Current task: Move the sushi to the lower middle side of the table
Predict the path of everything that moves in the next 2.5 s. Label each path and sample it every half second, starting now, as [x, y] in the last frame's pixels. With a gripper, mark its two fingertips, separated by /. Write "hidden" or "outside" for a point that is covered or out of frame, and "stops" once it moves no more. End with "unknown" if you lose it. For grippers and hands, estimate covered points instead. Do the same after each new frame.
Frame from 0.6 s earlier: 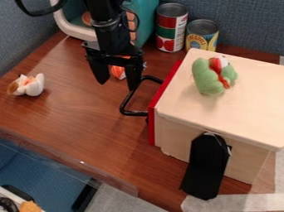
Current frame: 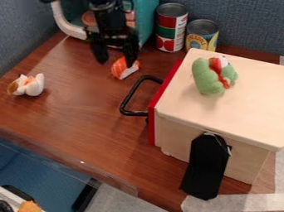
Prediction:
orange salmon sushi toy: [125, 68] [125, 68] [120, 73] [107, 88] [93, 102] [83, 113]
black robot gripper: [102, 63]/[130, 67] [111, 65]/[136, 71] [111, 73]/[135, 79] [98, 87]/[121, 93] [86, 102]/[107, 107] [75, 114]/[95, 118]

